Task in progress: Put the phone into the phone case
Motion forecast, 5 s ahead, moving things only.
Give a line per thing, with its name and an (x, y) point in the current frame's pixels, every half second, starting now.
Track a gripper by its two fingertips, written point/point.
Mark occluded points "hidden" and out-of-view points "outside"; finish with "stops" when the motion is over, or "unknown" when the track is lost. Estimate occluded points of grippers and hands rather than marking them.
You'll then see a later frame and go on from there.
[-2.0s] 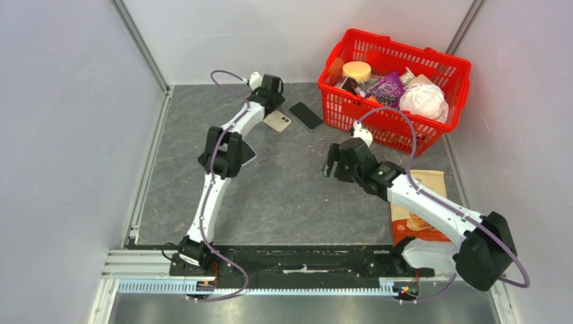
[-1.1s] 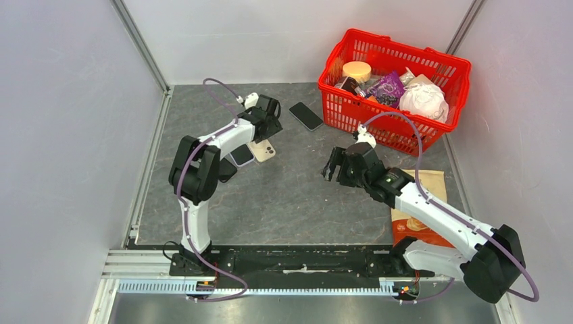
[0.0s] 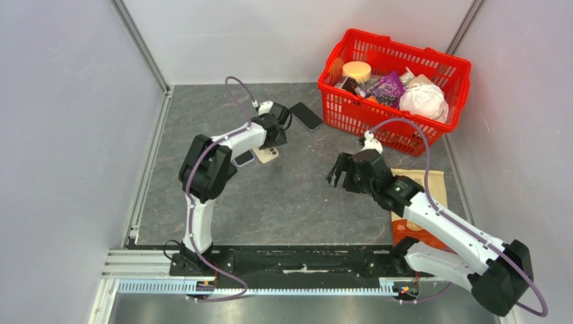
beige phone case: (263, 147) (270, 163) (270, 163) (272, 162) (277, 167) (290, 187) (295, 193) (304, 189) (323, 187) (329, 194) (320, 199)
robot's left gripper: (268, 146)/(281, 143) (270, 164)/(286, 162) (262, 165)/(283, 161) (263, 166)/(282, 162) (272, 171)/(289, 165) (283, 195)/(298, 190) (289, 197)/(303, 193) (289, 195)/(304, 191) (281, 182)/(298, 177) (265, 166)/(282, 156) (278, 144)/(291, 134)
robot's right gripper: (328, 177)/(349, 181) (329, 178)/(351, 182) (329, 180)/(351, 184) (330, 180)/(352, 184) (321, 180)/(343, 184) (306, 170)/(323, 176) (294, 176)/(306, 179) (303, 178)/(303, 178) (328, 171)/(328, 171) (325, 182)/(333, 181) (313, 172)/(338, 174)

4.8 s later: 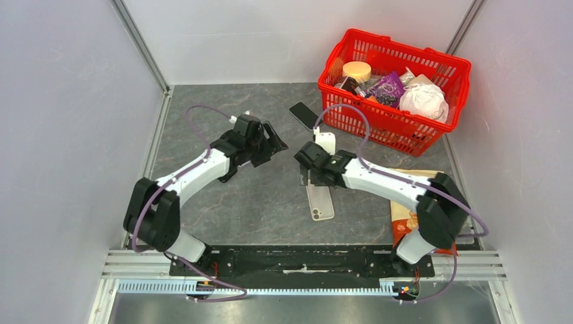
black smartphone: (305, 115) (305, 115) (305, 115) (305, 115) hidden hidden hidden (276, 125) (277, 126) (278, 127) (278, 131)
robot's left gripper: (271, 157)/(286, 147) (299, 113)/(304, 109) (315, 101)/(318, 99) (320, 106)/(320, 106) (309, 114)/(309, 114) (286, 137)/(286, 137) (276, 128)/(290, 124) (267, 123)/(283, 125) (269, 127)/(285, 130) (271, 130)/(287, 133) (270, 134)/(286, 137)
robot's right gripper: (309, 178)/(333, 178) (337, 167)/(359, 170) (349, 171)/(370, 175) (350, 173)/(371, 177) (352, 175)/(373, 179) (348, 181)/(368, 185) (342, 179)/(365, 184) (339, 180)/(362, 185) (338, 181)/(362, 185) (337, 180)/(361, 184) (333, 177)/(357, 180)

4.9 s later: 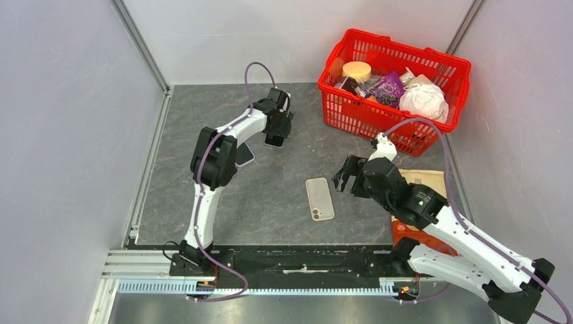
black smartphone: (278, 130) (278, 145) (283, 162) (282, 169) (282, 173) (279, 176) (284, 172) (295, 166) (319, 171) (337, 182) (339, 182)
robot's left gripper: (269, 133)/(286, 137) (271, 150)/(288, 150) (277, 168)/(292, 164) (277, 176)/(291, 171) (276, 178)/(290, 173) (274, 181)/(288, 176) (275, 186)/(290, 182) (271, 186)/(284, 183) (279, 201)/(291, 200) (302, 194)/(312, 195) (309, 193)/(309, 193)
robot's right gripper: (333, 177)/(358, 181) (322, 172)/(344, 176) (306, 167)/(321, 173) (293, 158)/(303, 164) (285, 164)/(293, 167) (284, 169)/(284, 169) (287, 165)/(287, 165) (298, 157)/(298, 157) (327, 162)/(327, 162) (341, 174)/(341, 174) (344, 174)/(344, 174)

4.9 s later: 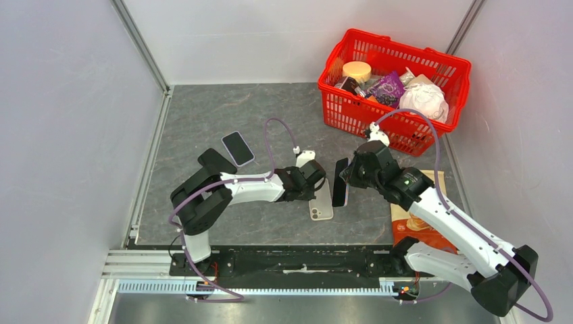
beige phone case: (320, 199) (296, 199) (285, 200) stops
black smartphone: (340, 183) (333, 182) (320, 182) (315, 183) (294, 190) (282, 194) (281, 196) (280, 196) (283, 197) stops
robot's left gripper: (309, 193)/(309, 193) (285, 192)/(285, 192) (272, 194)/(275, 194) (262, 187)/(278, 185) (251, 195)/(260, 193) (260, 197)/(261, 197) (264, 198)/(264, 198) (269, 199)/(269, 199) (270, 199)/(270, 199) (271, 199)/(271, 199) (274, 203)/(274, 203)
robot's right gripper: (344, 174)/(344, 174) (336, 174)/(336, 174) (322, 174)/(322, 174) (317, 176)/(317, 176) (293, 182)/(293, 182) (282, 184)/(282, 184) (283, 188)/(283, 188) (282, 189)/(282, 189) (283, 190)/(291, 191) (286, 188)/(300, 189) (294, 199)/(303, 199)

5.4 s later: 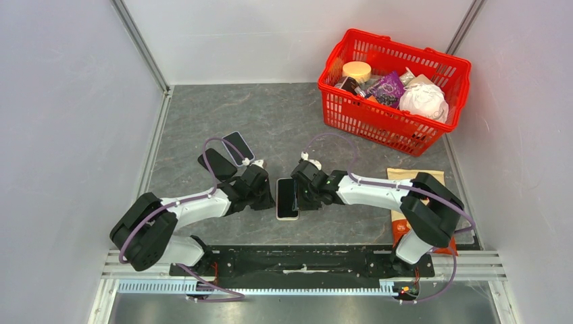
robot's left gripper: (275, 204)/(275, 204) (275, 205)/(275, 205) (275, 205)/(275, 205) (275, 205)/(275, 205) (276, 205)/(276, 205) (276, 204)/(276, 204) (282, 190)/(287, 189) (279, 194)/(288, 193) (283, 190)/(290, 189) (283, 189)/(288, 188) (286, 185)/(290, 184)
robot's right gripper: (294, 208)/(301, 208) (295, 210)/(299, 210) (297, 211)/(297, 211) (298, 212)/(298, 212) (288, 214)/(288, 214) (284, 218)/(285, 218) (303, 181)/(311, 181) (301, 187)/(309, 188) (301, 188)/(306, 189) (296, 185)/(305, 186) (302, 193)/(319, 194)

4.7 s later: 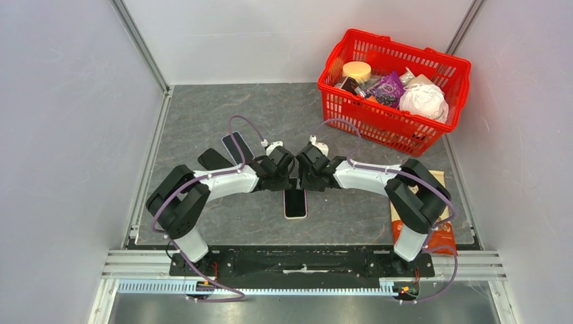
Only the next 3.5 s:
beige phone case: (295, 198) (295, 198) (295, 198) (295, 198) (296, 199) (293, 189) (275, 140) (268, 135)
black smartphone: (295, 198) (295, 198) (295, 198) (295, 198) (296, 199) (293, 189) (275, 140) (268, 135)
robot's left gripper: (284, 188)/(289, 187) (277, 187)/(292, 185) (283, 201)/(304, 206) (284, 203)/(306, 208) (286, 201)/(308, 206) (284, 194)/(304, 195) (268, 145)/(285, 139) (261, 142)/(279, 135)
robot's right gripper: (299, 187)/(310, 188) (305, 179)/(327, 182) (316, 182)/(339, 185) (319, 185)/(342, 188) (325, 184)/(349, 188) (329, 179)/(353, 184) stops

